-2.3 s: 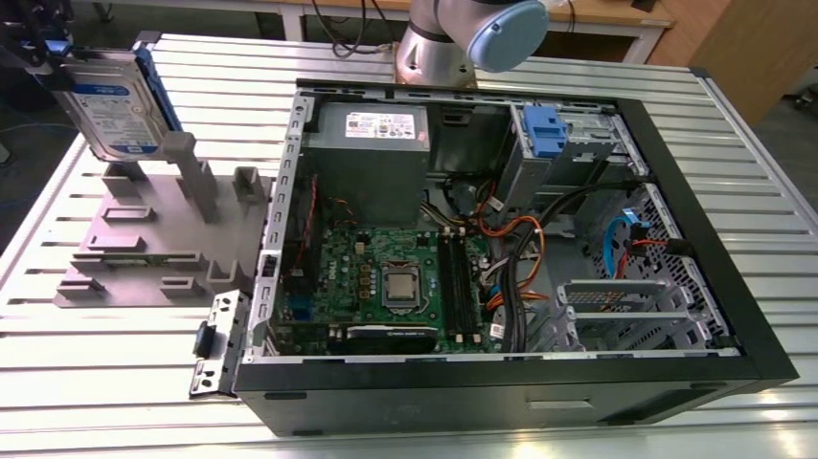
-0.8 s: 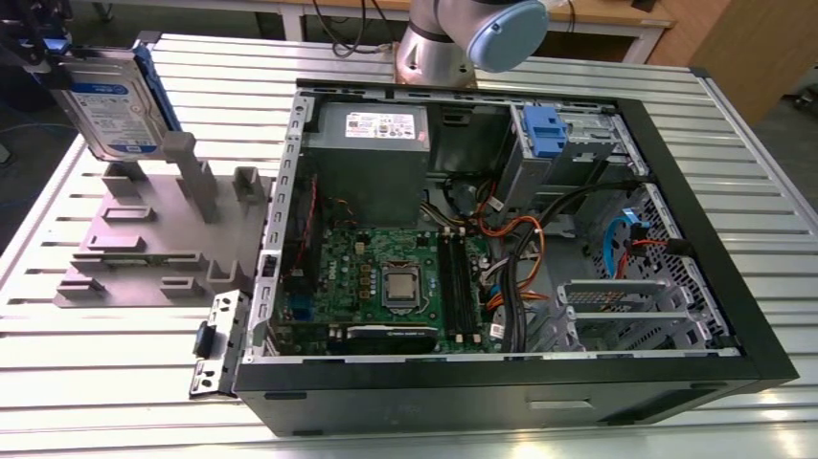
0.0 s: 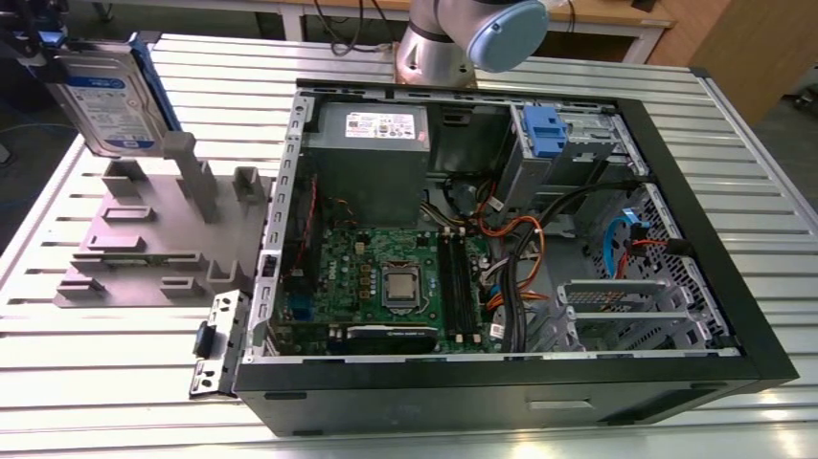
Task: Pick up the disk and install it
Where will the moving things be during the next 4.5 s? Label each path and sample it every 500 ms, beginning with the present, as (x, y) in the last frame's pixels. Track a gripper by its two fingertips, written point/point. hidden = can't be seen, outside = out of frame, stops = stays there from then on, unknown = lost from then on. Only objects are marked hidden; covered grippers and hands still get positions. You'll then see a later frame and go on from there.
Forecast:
hard disk in blue caddy: (118, 101) (115, 96) (112, 91) (109, 85) (106, 80) (103, 74) (100, 69) (97, 64) (94, 59) (93, 57)
gripper: (68, 63)/(57, 79) (65, 57)/(53, 73) (61, 51)/(49, 67) (57, 45)/(45, 61) (54, 39)/(41, 54) (49, 32)/(37, 48) (46, 26)/(32, 41) (41, 19)/(28, 34) (38, 14)/(25, 29) (36, 10)/(22, 25)

